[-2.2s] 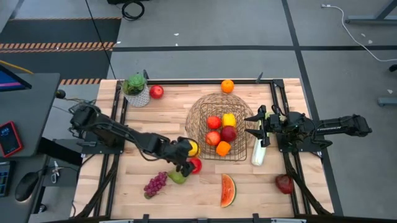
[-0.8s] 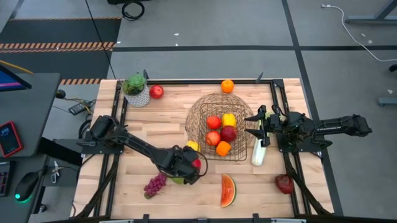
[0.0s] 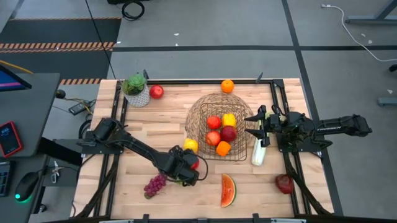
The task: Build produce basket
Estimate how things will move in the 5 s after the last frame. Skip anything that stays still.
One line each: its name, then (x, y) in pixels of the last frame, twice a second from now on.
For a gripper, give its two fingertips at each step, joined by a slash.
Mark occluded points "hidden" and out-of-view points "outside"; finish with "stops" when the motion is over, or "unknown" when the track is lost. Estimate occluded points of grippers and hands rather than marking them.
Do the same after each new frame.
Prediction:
red pomegranate: (192, 163) (192, 164) (192, 163) (191, 162) (188, 158) (193, 145) (205, 127) (218, 109) (214, 109) (206, 115) (200, 118)
robot's left gripper: (186, 156)/(194, 170) (187, 157)/(195, 171) (187, 156)/(195, 171) (186, 157)/(193, 171) (183, 152)/(190, 166) (187, 137)/(193, 152) (212, 108)/(218, 126) (216, 100)/(222, 115) (214, 103)/(217, 118) (202, 106)/(206, 123) (190, 108)/(195, 125)

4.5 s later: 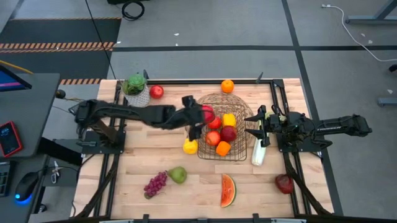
red pomegranate: (206, 115) (200, 118) (194, 122) (192, 129) (190, 132) (190, 134) (193, 137) (195, 130) (196, 130) (196, 136) (195, 140)
robot's left gripper: (202, 106)/(206, 123) (190, 108)/(195, 125) (190, 113)/(192, 128) (193, 126)/(189, 133) (192, 132)/(185, 132) (192, 133)/(185, 132) (194, 132)/(190, 148) (194, 121)/(196, 136) (193, 126)/(197, 130) (196, 137)/(194, 140) (196, 139)/(193, 143)

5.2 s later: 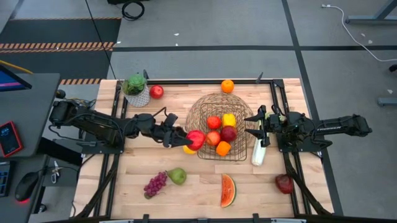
red pomegranate: (195, 140) (195, 139) (196, 138) (196, 138) (195, 130) (194, 121) (194, 114) (198, 117) (213, 126) (220, 127) (225, 140)
robot's left gripper: (196, 139)/(193, 143) (196, 138)/(193, 142) (196, 137)/(194, 140) (196, 137)/(194, 140) (196, 135)/(194, 139) (194, 121)/(197, 132) (189, 107)/(196, 122) (194, 108)/(200, 125) (209, 118)/(215, 135) (217, 119)/(223, 136) (223, 131)/(223, 147)

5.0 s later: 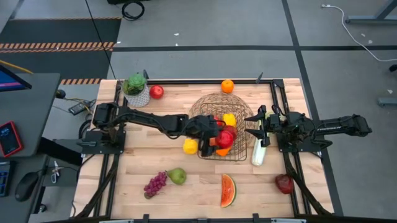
red pomegranate: (225, 140) (230, 144) (233, 148) (233, 146) (232, 142) (230, 141) (228, 142) (225, 146) stops
orange bell pepper: (223, 148) (223, 148) (223, 147) (223, 148) (222, 149) (218, 150) (212, 152) stops
robot's left gripper: (223, 131)/(223, 147) (230, 136)/(228, 152) (233, 141)/(231, 156) (232, 140)/(230, 155) (232, 133)/(232, 148) (230, 136)/(230, 152) (228, 135)/(228, 151) (225, 139)/(224, 155) (227, 138)/(226, 154) (228, 137)/(228, 152) (226, 140)/(226, 155)

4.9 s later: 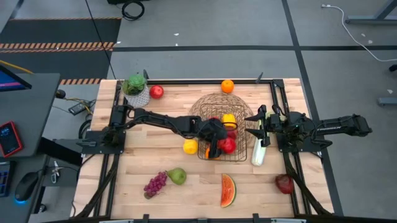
red pomegranate: (226, 146) (226, 151) (228, 155) (228, 157) (228, 153) (227, 151) (228, 151) (229, 152) (229, 152) stops
yellow bell pepper: (229, 121) (229, 122) (231, 125) (233, 129) stops
robot's left gripper: (226, 138)/(226, 153) (226, 145)/(224, 160) (230, 149)/(223, 164) (230, 149)/(223, 164) (230, 144)/(224, 159) (229, 143)/(222, 158) (230, 142)/(223, 157) (231, 143)/(224, 158) stops

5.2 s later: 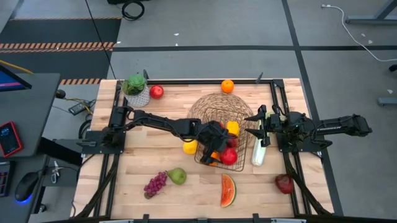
red pomegranate: (228, 156) (228, 156) (228, 154) (232, 149) (235, 146) (236, 150) (228, 156) stops
robot's left gripper: (231, 149)/(222, 164) (229, 150)/(220, 165) (231, 146)/(223, 161) (231, 140)/(225, 156) (237, 137)/(233, 154) (236, 139)/(232, 156) (230, 136)/(225, 153) (225, 128)/(222, 145) (206, 126)/(206, 145) (185, 139)/(187, 156) (185, 138)/(190, 154)

